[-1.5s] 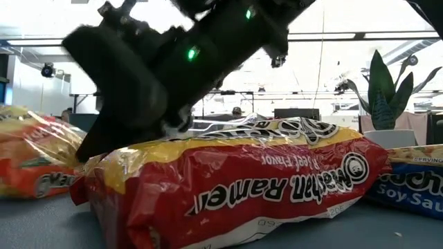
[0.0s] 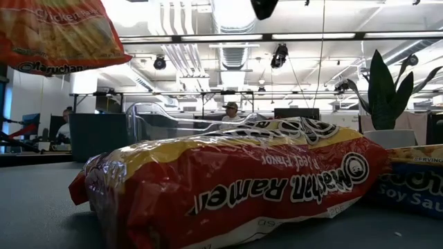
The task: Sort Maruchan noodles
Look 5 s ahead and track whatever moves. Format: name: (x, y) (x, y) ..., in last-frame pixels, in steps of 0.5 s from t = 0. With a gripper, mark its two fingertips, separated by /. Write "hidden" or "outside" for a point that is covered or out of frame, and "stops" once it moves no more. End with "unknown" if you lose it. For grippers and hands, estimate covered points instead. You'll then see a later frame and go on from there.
orange chicken ramen packet: (59, 29) (97, 39) (126, 49) (125, 63) (118, 92) (105, 114) (104, 126) hidden hidden hidden hidden
robot's left gripper: outside (90, 20)/(92, 18) (122, 35)/(124, 35) (115, 50)/(116, 51) (115, 84)/(117, 85) (101, 105)/(103, 106) (96, 119)/(98, 120) (95, 121)/(99, 124) (92, 118)/(96, 121) (84, 115)/(87, 117) (91, 96)/(93, 98)
robot's right gripper: outside outside outside outside outside/(236, 1) (237, 1)/(237, 5) (237, 1)/(237, 5) (237, 2)/(237, 5) (238, 3)/(238, 6) (238, 3)/(238, 6) (241, 8)/(242, 12)

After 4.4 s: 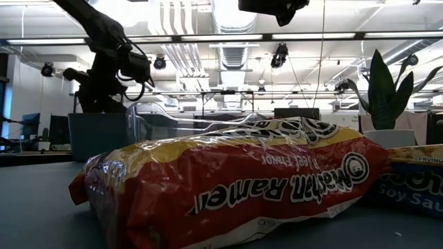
robot's left gripper: (87, 117)/(89, 119) (88, 100)/(90, 102) (126, 73)/(129, 73) (156, 36)/(157, 35) (160, 32)/(162, 33) (157, 27)/(159, 28) (160, 25)/(162, 25) (186, 26)/(187, 25) (244, 60)/(246, 59) (297, 114)/(300, 115) (303, 136)/(306, 137)
robot's right gripper: (238, 3)/(238, 6) (239, 6)/(240, 10) (262, 12)/(263, 17) (321, 44)/(323, 50) outside outside (373, 130)/(373, 130) (372, 89)/(372, 89) (373, 114)/(373, 114) (366, 115)/(366, 115) (369, 123)/(371, 124)

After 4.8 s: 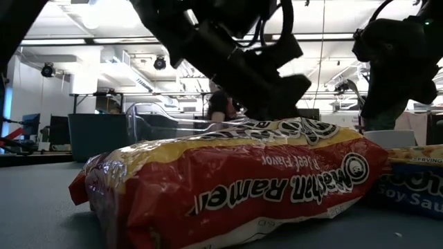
blue soy sauce ramen packet: hidden hidden hidden hidden hidden (352, 145) (335, 126) (303, 93) (255, 46) (204, 69) (177, 103)
robot's left gripper: (304, 128)/(306, 129) (303, 153)/(306, 154) (298, 161)/(300, 163) (296, 163)/(299, 164) (297, 163)/(299, 164) (299, 155)/(301, 157) (299, 126)/(302, 126) (233, 26)/(234, 25) outside outside outside
robot's right gripper: (366, 117)/(366, 117) (368, 135)/(378, 143) (352, 134)/(370, 157) (343, 143)/(360, 167) (338, 145)/(351, 162) (336, 134)/(345, 149) (335, 132)/(342, 145) (307, 63)/(309, 74) (259, 20)/(263, 28) (204, 65)/(205, 60) (183, 104)/(182, 96)

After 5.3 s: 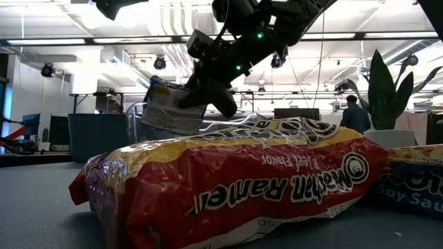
blue soy sauce ramen packet: (173, 109) (170, 119) (168, 130) (167, 140) stops
robot's left gripper: outside outside outside outside outside (162, 12)/(162, 10) (185, 43)/(185, 41) (211, 70)/(211, 68) (227, 110)/(227, 110) (229, 148)/(230, 149) (224, 169)/(224, 171)
robot's right gripper: (180, 104)/(180, 97) (169, 124)/(169, 114) (164, 113)/(165, 104) (169, 94)/(171, 89) (187, 93)/(191, 94) (193, 92)/(193, 92) (235, 48)/(235, 48) (325, 86)/(325, 86) (349, 119)/(353, 130) (312, 124)/(329, 157) (293, 130)/(313, 162)

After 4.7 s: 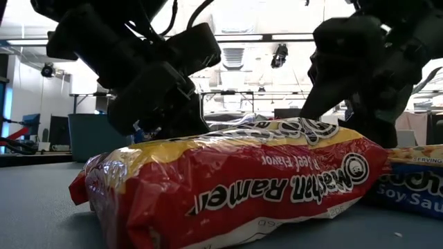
orange chicken ramen packet: hidden hidden hidden (271, 144) (269, 143) (260, 135) (255, 91) (247, 64) (244, 48) (243, 44) (242, 42)
robot's left gripper: (226, 162)/(227, 163) (221, 172)/(221, 174) (219, 174)/(219, 176) (218, 173)/(218, 175) (211, 155)/(211, 157) (203, 131)/(204, 131) (192, 45)/(192, 44) (190, 4)/outside (198, 27)/(198, 5) (224, 34)/(226, 13) (229, 29)/(231, 21)
robot's right gripper: (302, 125)/(321, 161) (286, 133)/(307, 166) (263, 135)/(280, 169) (264, 136)/(274, 158) (265, 132)/(271, 150) (261, 123)/(265, 137) (254, 71)/(256, 85) (249, 43)/(249, 55) (249, 25)/(248, 36) (251, 16)/(248, 27) (251, 16)/(248, 26)

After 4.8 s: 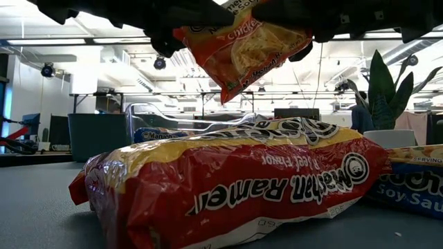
orange chicken ramen packet: (244, 43) (239, 40) (221, 37) (180, 34) (154, 41) (135, 64) (114, 85) (107, 100) (107, 116) hidden hidden
robot's left gripper: (228, 32)/(231, 19) (229, 29)/(230, 22) (213, 21)/(214, 14) (172, 25)/(175, 22) (143, 31)/(148, 30) (131, 63)/(136, 64) (111, 74)/(116, 75) (105, 96)/(111, 97) (99, 112)/(105, 114) (100, 122)/(107, 125) (96, 119)/(106, 122)
robot's right gripper: (251, 16)/(248, 26) (251, 14)/(247, 30) outside outside outside outside outside/(287, 2) outside/(287, 3) stops

